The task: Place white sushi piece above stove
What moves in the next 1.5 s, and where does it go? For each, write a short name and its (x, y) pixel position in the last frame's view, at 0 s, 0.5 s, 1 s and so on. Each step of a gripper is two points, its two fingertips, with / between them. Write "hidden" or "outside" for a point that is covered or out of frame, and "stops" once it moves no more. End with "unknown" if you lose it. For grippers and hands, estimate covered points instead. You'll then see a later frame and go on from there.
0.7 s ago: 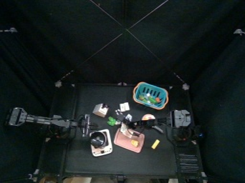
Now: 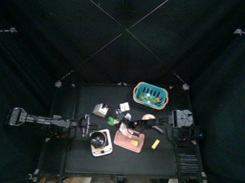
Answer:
white sushi piece: (116, 121) (109, 120) (105, 122) (104, 123)
robot's right gripper: (114, 125)/(116, 119) (106, 124)/(109, 119) (103, 126)/(106, 121) (103, 126)/(106, 119)

